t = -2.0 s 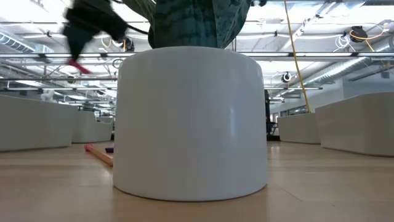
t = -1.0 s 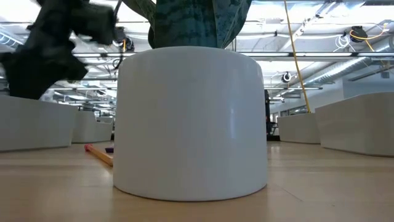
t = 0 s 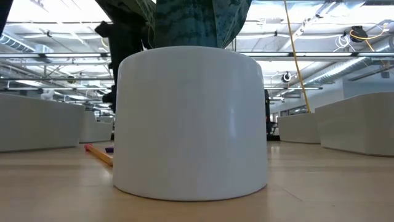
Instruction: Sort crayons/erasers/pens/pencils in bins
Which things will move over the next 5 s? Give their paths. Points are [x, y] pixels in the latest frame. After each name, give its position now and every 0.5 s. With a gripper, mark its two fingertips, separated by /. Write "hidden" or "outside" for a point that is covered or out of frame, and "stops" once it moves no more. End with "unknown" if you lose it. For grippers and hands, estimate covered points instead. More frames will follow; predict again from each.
robot's left gripper: [136, 134]/[145, 134] [137, 150]/[146, 153] [140, 147]/[142, 147] [101, 90]/[104, 89] [43, 104]/[46, 105] [20, 117]/[33, 119] [97, 70]/[108, 67] [112, 57]/[122, 54] [145, 43]/[153, 34] [149, 68]/[157, 57] [180, 72]/[185, 53]
robot's right gripper: [190, 1]/[196, 10] outside/[195, 8] outside/[195, 8] [190, 2]/[196, 9] [193, 13]/[199, 19] [199, 27]/[205, 34] [211, 97]/[221, 100] [214, 140]/[225, 140] [227, 150]/[233, 149] [219, 128]/[221, 127] [203, 63]/[203, 63]

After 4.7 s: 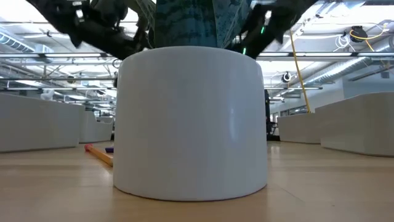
robot's left gripper: [162, 74]/[168, 59] [191, 65]/[194, 45] [197, 68]/[199, 57] [197, 60]/[197, 59] [135, 69]/[136, 68] [31, 92]/[33, 92] [25, 117]/[32, 118] [91, 82]/[102, 78] [130, 114]/[143, 113] [131, 138]/[152, 137] [134, 150]/[152, 150]
robot's right gripper: [210, 95]/[211, 94] [203, 63]/[204, 63] [201, 59]/[202, 59] [201, 55]/[205, 57] [209, 37]/[216, 41] [214, 48]/[218, 52] [227, 65]/[228, 71] [222, 62]/[227, 67] [222, 59]/[228, 67] [229, 59]/[234, 67] [231, 61]/[236, 69]

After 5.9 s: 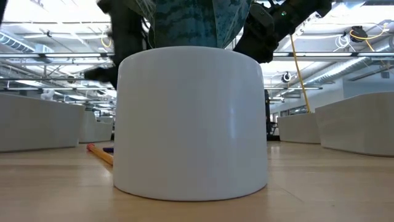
purple eraser: [111, 150] [111, 150] [111, 150] [111, 150] [111, 150] [111, 150] [112, 150] [113, 150] hidden [41, 91] hidden
robot's left gripper: [136, 112]/[143, 110] [43, 74]/[49, 75] [35, 131]/[42, 132] [65, 74]/[78, 71] [125, 102]/[133, 100] [114, 130]/[135, 129] [117, 149]/[133, 150] [128, 149]/[133, 149] [116, 88]/[121, 86] [43, 89]/[48, 89] [32, 122]/[45, 124]

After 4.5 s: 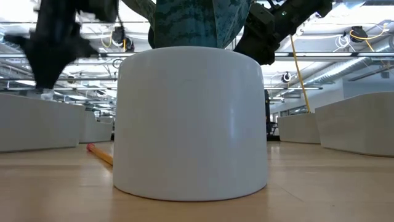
robot's left gripper: [43, 89]/[48, 89] [32, 122]/[45, 124] [56, 30]/[74, 21] outside outside outside outside outside outside outside outside
robot's right gripper: [231, 61]/[236, 70] [230, 60]/[237, 70] [231, 61]/[236, 70] [234, 69]/[238, 75] [246, 79]/[248, 88] [237, 71]/[242, 82] [235, 70]/[241, 81] stops

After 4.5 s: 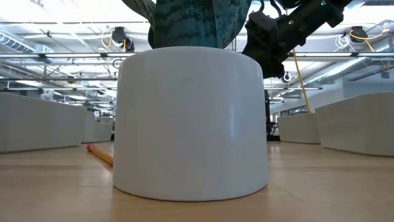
robot's left gripper: outside outside outside outside outside outside outside outside [49, 61]/[54, 56] [23, 112]/[29, 113] [27, 117]/[36, 118]

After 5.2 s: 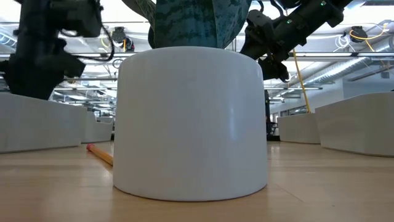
robot's left gripper: [27, 114]/[39, 115] [19, 13]/outside outside outside outside outside outside [6, 58]/[4, 58] [26, 112]/[26, 112] [28, 119]/[34, 120] [104, 60]/[118, 53]
robot's right gripper: [233, 70]/[243, 83] [235, 70]/[241, 82] [235, 71]/[241, 82] [238, 73]/[244, 84] [242, 79]/[250, 89] [247, 83]/[254, 92] [265, 94]/[267, 102] [245, 36]/[244, 53] [244, 5]/[242, 27] [248, 16]/[250, 41] [203, 44]/[216, 62]

